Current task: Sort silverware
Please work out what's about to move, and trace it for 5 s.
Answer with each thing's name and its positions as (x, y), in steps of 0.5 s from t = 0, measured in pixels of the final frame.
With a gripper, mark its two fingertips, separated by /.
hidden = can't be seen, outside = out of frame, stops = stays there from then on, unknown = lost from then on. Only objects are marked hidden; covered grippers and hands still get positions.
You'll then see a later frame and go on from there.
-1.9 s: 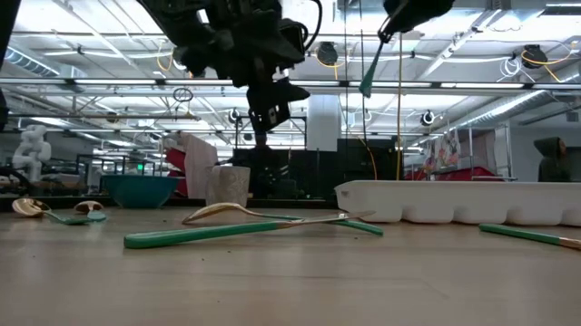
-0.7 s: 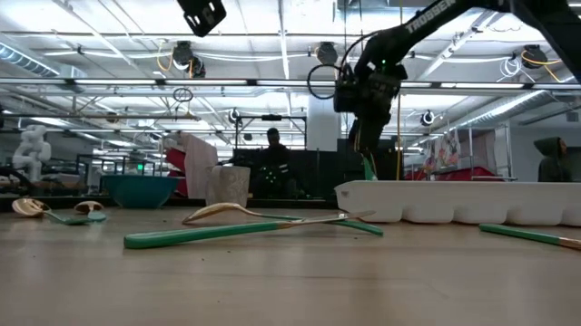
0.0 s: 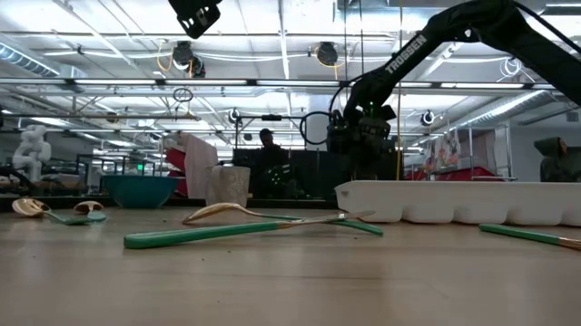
robot's left gripper: (220, 0)/outside (220, 1)/outside (217, 4)/outside (215, 22)/outside (213, 69)/(204, 53) (147, 171)/(139, 172) (71, 125)/(22, 109) outside outside outside outside
robot's right gripper: (357, 192)/(357, 192) (356, 199)/(356, 201) (356, 199)/(354, 205) (360, 192)/(357, 196) (367, 123)/(364, 124) (413, 3)/(410, 10) outside outside/(420, 7) outside/(419, 13) stops

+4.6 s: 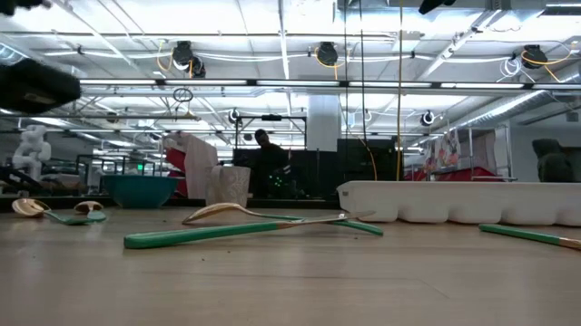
robot's left gripper: outside outside (27, 181)/(24, 182) outside outside outside outside outside outside outside outside
robot's right gripper: (426, 0)/(419, 13) (426, 0)/(419, 13) outside/(422, 12) outside outside/(411, 4) outside outside outside outside outside outside

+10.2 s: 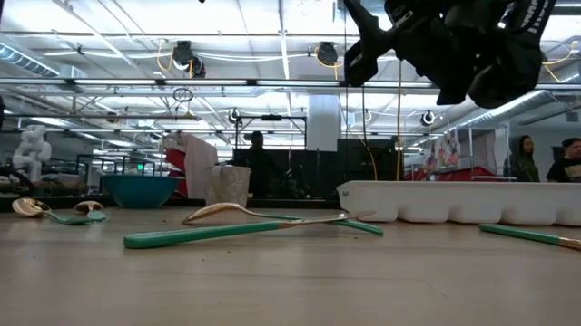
robot's right gripper: outside outside outside/(351, 5) (364, 15)/(344, 37) (345, 58)/(337, 71) outside/(354, 7) outside outside outside outside outside

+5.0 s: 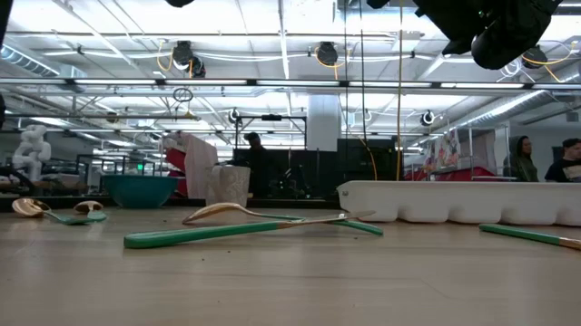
green-handled gold fork: hidden hidden hidden hidden hidden (363, 53) (373, 111) (376, 146) (369, 168) (362, 179) hidden
robot's left gripper: outside outside outside outside (286, 30)/(288, 36) (256, 45)/(255, 50) (245, 50)/(242, 54) (237, 57)/(231, 60) (233, 60)/(227, 63) (230, 68)/(223, 72) (225, 91)/(217, 97)
robot's right gripper: outside outside outside outside outside (388, 56)/(388, 56) (392, 93)/(392, 93) (383, 136)/(383, 136) (374, 166)/(374, 166) (358, 176)/(358, 176) (357, 196)/(357, 196)

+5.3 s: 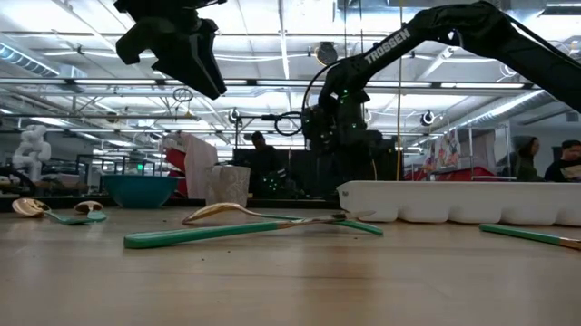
robot's left gripper: (224, 91)/(217, 97) (224, 91)/(217, 97) (225, 88)/(218, 94) (213, 70)/(211, 71) (213, 80)/(209, 77) (213, 79)/(208, 75) (211, 82)/(207, 78) (209, 86)/(204, 83) (202, 101)/(197, 99) stops
robot's right gripper: (358, 198)/(356, 199) (362, 196)/(357, 200) (359, 142)/(354, 146) (385, 9)/(377, 22) (453, 41)/(435, 55) (518, 170)/(480, 168) (548, 205)/(496, 194) (579, 239)/(521, 229) outside/(531, 241) (574, 264)/(541, 259) (550, 260)/(549, 260)

